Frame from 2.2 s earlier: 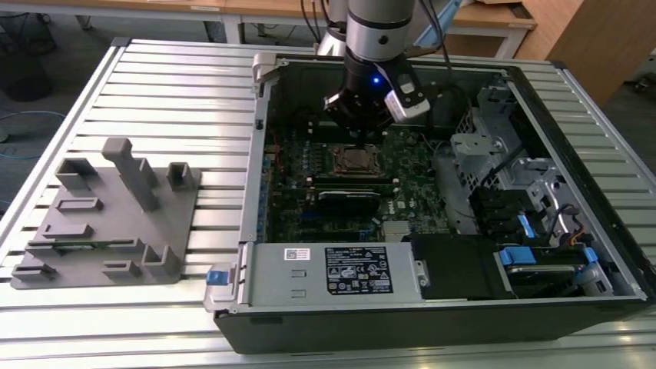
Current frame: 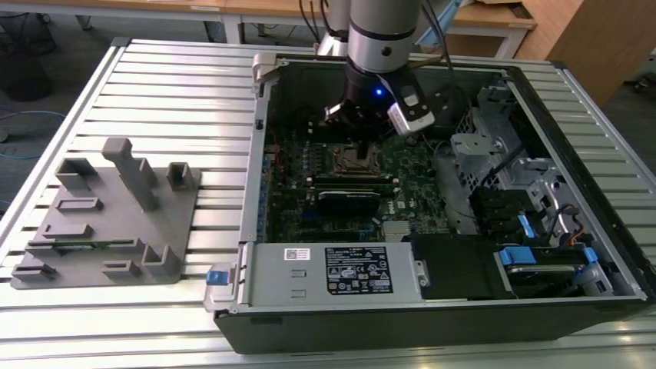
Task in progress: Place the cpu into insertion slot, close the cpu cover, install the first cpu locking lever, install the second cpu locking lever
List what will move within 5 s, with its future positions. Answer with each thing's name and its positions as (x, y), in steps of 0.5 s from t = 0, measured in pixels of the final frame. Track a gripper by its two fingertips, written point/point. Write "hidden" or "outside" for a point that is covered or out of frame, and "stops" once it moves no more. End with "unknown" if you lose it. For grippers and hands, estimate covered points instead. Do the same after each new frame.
gripper: (361, 165)/(361, 165) (361, 168)/(361, 168) (361, 169)/(361, 169) (358, 169)/(358, 169) (354, 170)/(354, 170) (351, 171)/(351, 171) stops

